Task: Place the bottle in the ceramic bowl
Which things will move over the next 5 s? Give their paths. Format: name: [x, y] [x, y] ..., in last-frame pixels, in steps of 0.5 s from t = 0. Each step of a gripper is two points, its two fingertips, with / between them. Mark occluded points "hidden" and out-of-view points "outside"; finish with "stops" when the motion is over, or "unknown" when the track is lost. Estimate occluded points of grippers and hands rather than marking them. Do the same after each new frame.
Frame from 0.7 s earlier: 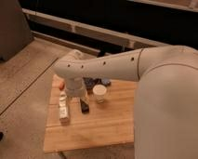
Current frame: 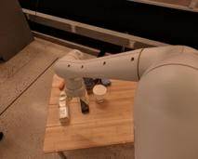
robot's right gripper: [69, 104]/[88, 102] [69, 104]/[88, 102] [69, 102]/[88, 100] [61, 91]/[80, 87] [60, 91]/[79, 87] [53, 100]/[71, 94] [60, 99]/[77, 95] [58, 100]/[75, 97] [58, 103]/[74, 100] [56, 108]/[71, 102] [62, 104]/[67, 102]

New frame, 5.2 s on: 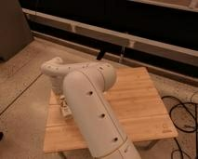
small clear bottle with white label: [65, 106] [65, 99] [64, 92] [64, 85] [75, 80] [84, 73] [85, 70] [88, 71] [90, 73] [89, 74] [88, 75]
robot's right gripper: [64, 102]/[65, 101] [58, 88]/[59, 87] [57, 80]/[58, 79] [65, 79]/[66, 78] [75, 74]/[76, 73] [84, 65]/[86, 65] [82, 62]/[83, 62] [87, 66]/[88, 66] [87, 66]/[88, 66] [83, 72]/[88, 70] [79, 73]/[94, 68]

